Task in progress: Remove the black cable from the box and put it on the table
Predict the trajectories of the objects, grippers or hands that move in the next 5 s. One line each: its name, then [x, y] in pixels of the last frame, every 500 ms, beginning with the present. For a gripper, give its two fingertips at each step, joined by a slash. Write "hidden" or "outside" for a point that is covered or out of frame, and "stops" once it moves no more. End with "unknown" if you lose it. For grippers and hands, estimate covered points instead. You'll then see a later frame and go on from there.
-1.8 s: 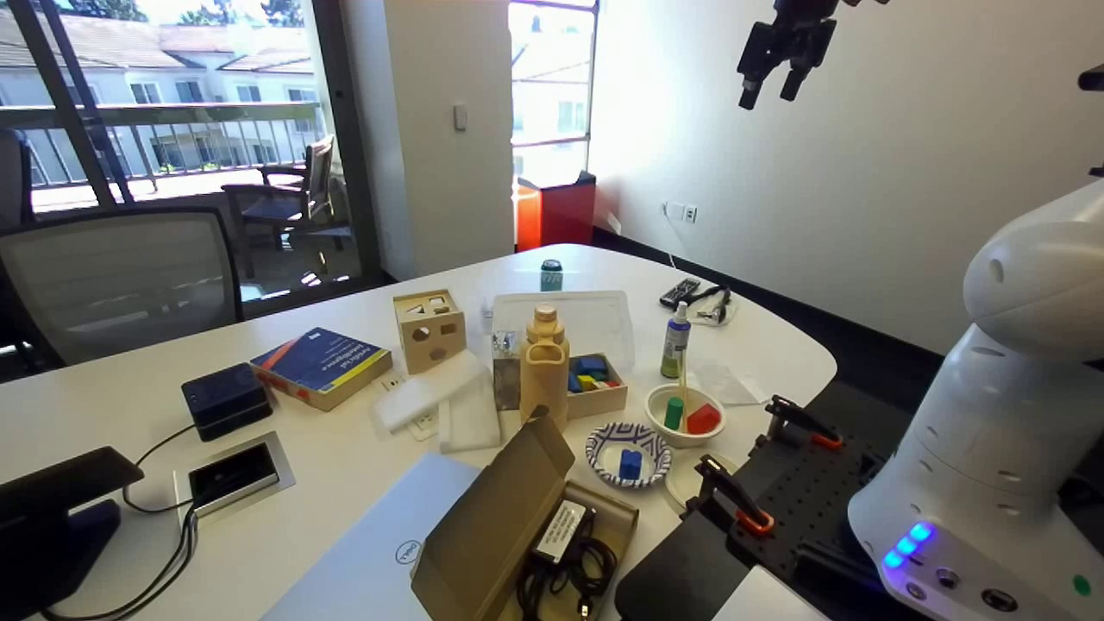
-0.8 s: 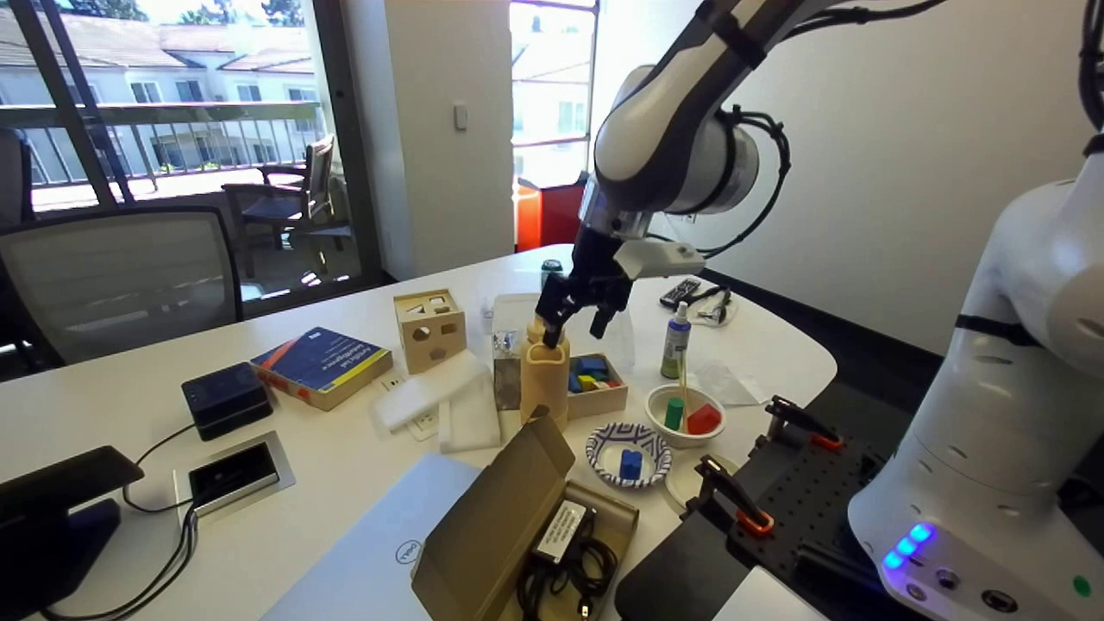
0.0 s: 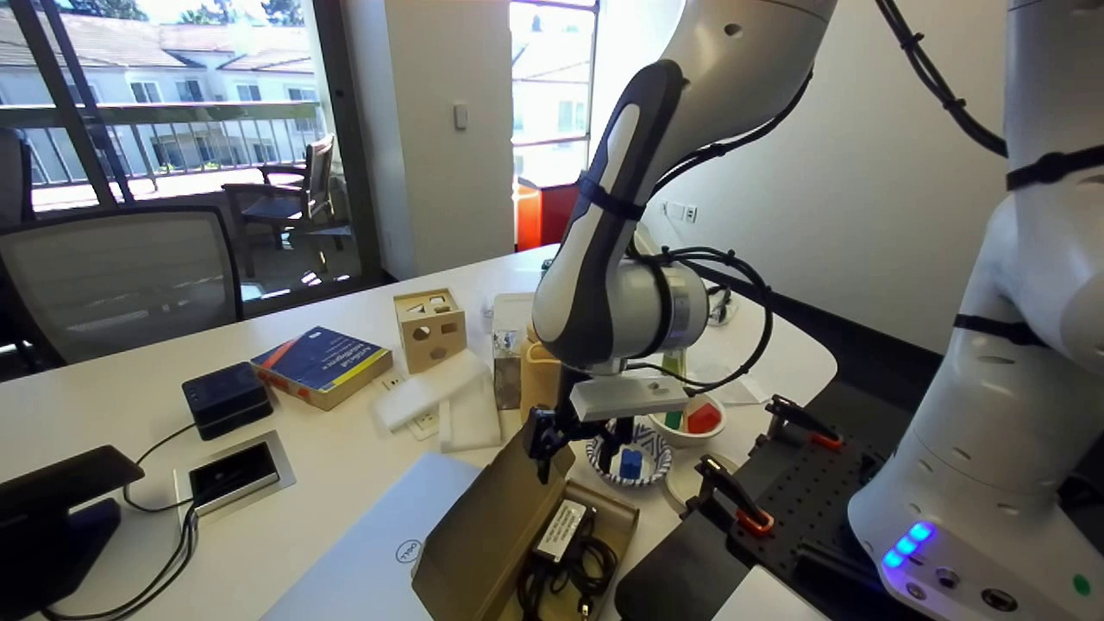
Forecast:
black power adapter cable: [566, 559] [566, 559] [566, 559] [564, 558] [558, 559] [552, 563] [549, 565] [555, 556] [553, 541] [551, 520] [559, 464]
gripper: [601, 467]/[546, 477] [586, 508]/[530, 516] [601, 539]/[544, 549] [597, 543]/[545, 557] [577, 541]/[529, 558] [569, 556]/[528, 572] [556, 572]/[541, 578] [558, 569]/[558, 569] [549, 533]/[549, 533] [550, 460]/[550, 460] [576, 351]/[576, 351]

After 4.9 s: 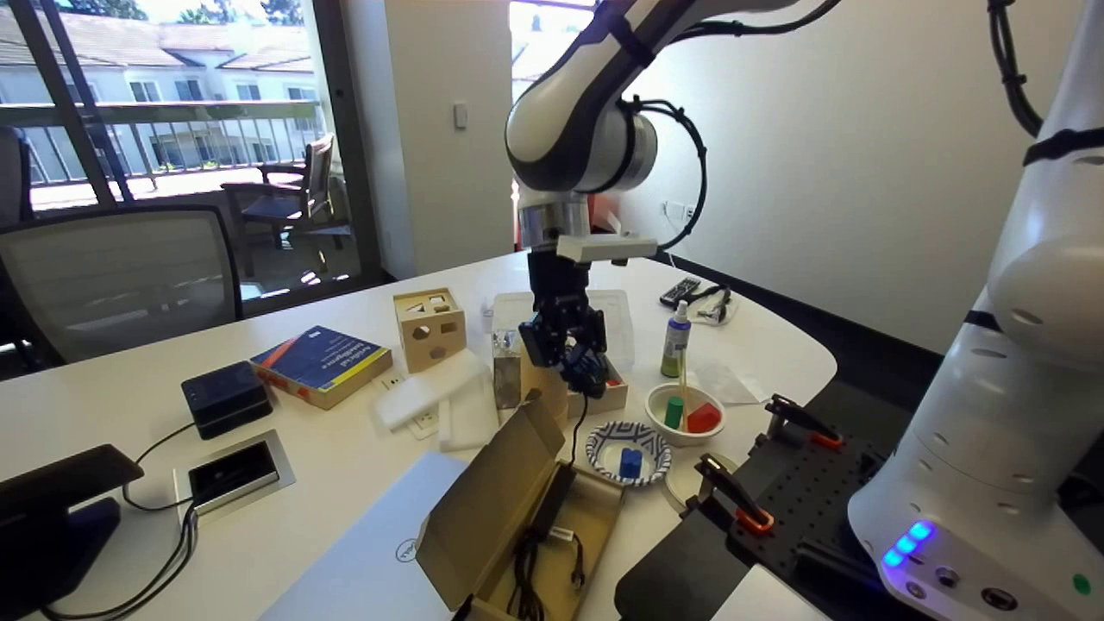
black power adapter cable: [554, 490] [572, 391] [540, 325] [458, 254] [437, 228] [438, 257] [442, 287] [439, 315] [450, 331] [459, 352] [465, 370]
white foam block: [430, 390] [430, 390] [430, 390] [430, 390] [430, 390] [429, 390] [424, 391] [401, 400] [402, 400] [400, 396] [397, 392]
gripper: [568, 387]/[568, 387] [569, 249]/[569, 249] [496, 163]/[496, 163] [433, 92]/[433, 92] [410, 35]/[410, 35] [406, 115]/[406, 115] [414, 149]/[414, 149] [419, 194]/[419, 194] [447, 221]/[447, 221] [482, 264]/[482, 264] [484, 303]/[484, 303]

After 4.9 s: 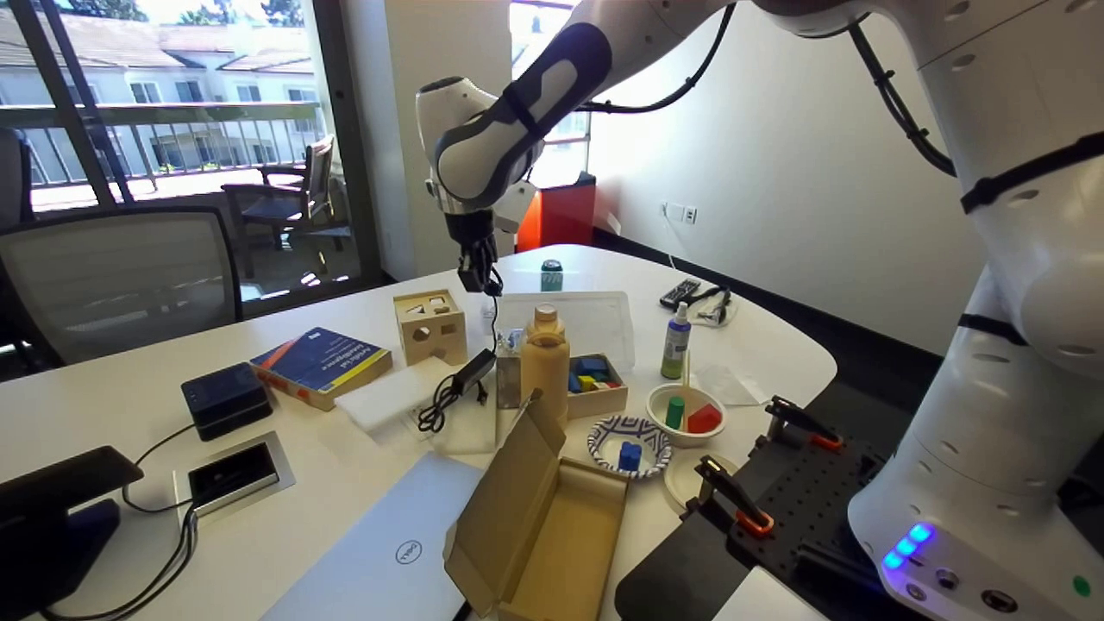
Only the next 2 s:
black power adapter cable: [466, 367] [462, 378] [459, 383] [458, 388] [457, 393]
gripper: [484, 293]/[484, 293] [480, 326]/[480, 326] [473, 346]/[473, 346] [469, 367]/[468, 372] [450, 344]/[445, 363]

